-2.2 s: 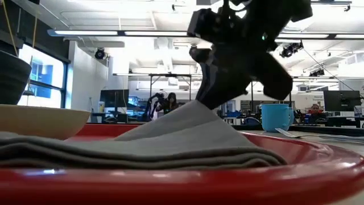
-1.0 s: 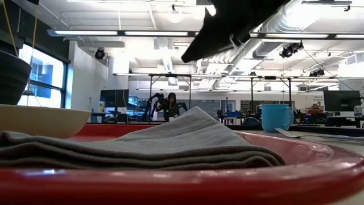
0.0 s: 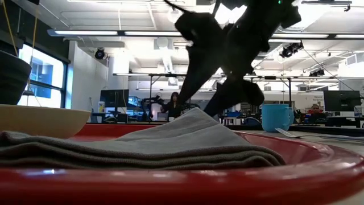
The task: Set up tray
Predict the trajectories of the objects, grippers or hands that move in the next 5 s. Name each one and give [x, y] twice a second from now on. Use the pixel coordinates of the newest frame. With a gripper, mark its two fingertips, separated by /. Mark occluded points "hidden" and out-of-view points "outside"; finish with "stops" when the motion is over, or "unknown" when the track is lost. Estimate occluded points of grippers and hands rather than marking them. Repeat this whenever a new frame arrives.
gray folded napkin: [148, 145] [149, 142] [149, 114] [151, 141] [156, 140] [155, 146] [134, 150] [130, 150] [130, 150] [138, 149] [138, 151]
robot's right gripper: [179, 103]/[199, 119] [165, 96]/[173, 104] [137, 34]/[137, 35] [173, 102]/[173, 102] [161, 79]/[167, 85] [178, 49]/[182, 63] [162, 151]/[166, 153] [176, 142]/[179, 139] [179, 150]/[182, 149] [177, 95]/[179, 98] [194, 141]/[196, 139]

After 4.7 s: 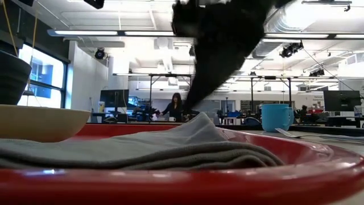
robot's right gripper: [185, 111]/[187, 111] [188, 137]/[190, 135] [180, 126]/[183, 124] [173, 93]/[178, 95] [258, 92]/[261, 92] [320, 130]/[320, 124] [312, 128]/[315, 123] [310, 139]/[315, 136] [315, 137]/[321, 136] [312, 136]/[313, 136] [310, 136]/[313, 135]

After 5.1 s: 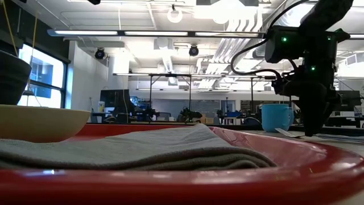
fork with teal patterned handle: [325, 137] [325, 137] [325, 137] [325, 137] [326, 137] [326, 137] [326, 137] [325, 137] [323, 135] [308, 107] [251, 74]
robot's right gripper: [309, 136]/[313, 135] [307, 135]/[311, 135] [305, 135]/[309, 135] [307, 135]/[311, 135] [311, 136]/[316, 136] [311, 136]/[317, 136] [310, 141]/[315, 140] [315, 147]/[317, 147] [317, 141]/[317, 141] [282, 119]/[282, 119] [214, 39]/[214, 39]

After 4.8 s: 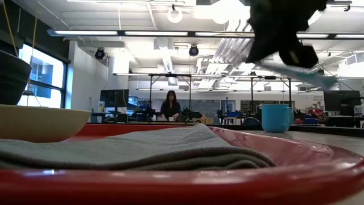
gray folded napkin: [139, 150] [139, 150] [139, 150] [139, 150] [146, 149] [156, 148] [162, 147] [169, 146] stops
fork with teal patterned handle: [283, 70] [203, 81] [123, 92] [100, 124] [95, 123] [122, 129] [132, 131] [140, 132] [142, 133] [145, 136] [152, 142]
red tray: [168, 166] [168, 166] [168, 166] [168, 166] [171, 166] [176, 164] [178, 164] [181, 163] stops
beige shallow dish: [35, 124] [35, 124] [35, 124] [35, 124] [38, 124] [42, 124] [45, 124] [48, 124] stops
black bowl: [10, 79] [10, 79] [10, 79] [10, 79] [13, 78] [17, 78] [19, 77] [22, 76] stops
robot's right gripper: [246, 64]/[246, 64] [153, 46]/[153, 46] [135, 73]/[135, 73] [123, 86]/[123, 86] [122, 98]/[122, 98] [126, 103]/[133, 112] [120, 98]/[134, 115] [119, 105]/[133, 121] [113, 95]/[126, 112] [130, 111]/[145, 125] [162, 95]/[178, 102]

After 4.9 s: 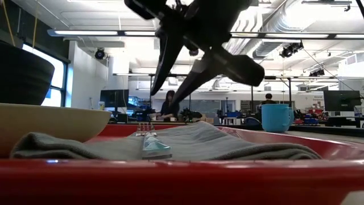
fork with teal patterned handle: [152, 142] [152, 142] [147, 142] [138, 142] [130, 142] stops
robot's right gripper: [155, 95]/[171, 104] [188, 106]/[199, 110] [178, 145]/[183, 143] [151, 126]/[159, 125] [148, 151]/[157, 147] [180, 104]/[184, 104] [222, 99]/[222, 96] [209, 99]/[209, 99] [240, 106]/[241, 107] [238, 126]/[237, 125] [230, 140]/[230, 139]

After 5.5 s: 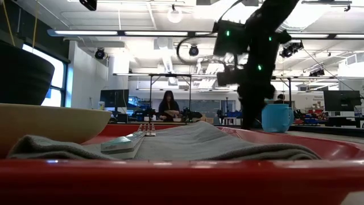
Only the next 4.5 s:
spoon with blue handle: hidden hidden hidden hidden hidden [235, 127] [222, 74] [190, 79] [164, 108] [181, 122]
robot's right gripper: [243, 130]/[243, 130] [247, 100]/[247, 100] [220, 110]/[224, 111] [221, 133]/[225, 132] [222, 135]/[222, 135] [227, 128]/[227, 128] [205, 85]/[205, 85] [175, 87]/[175, 87] [154, 114]/[154, 114] [176, 132]/[176, 132]

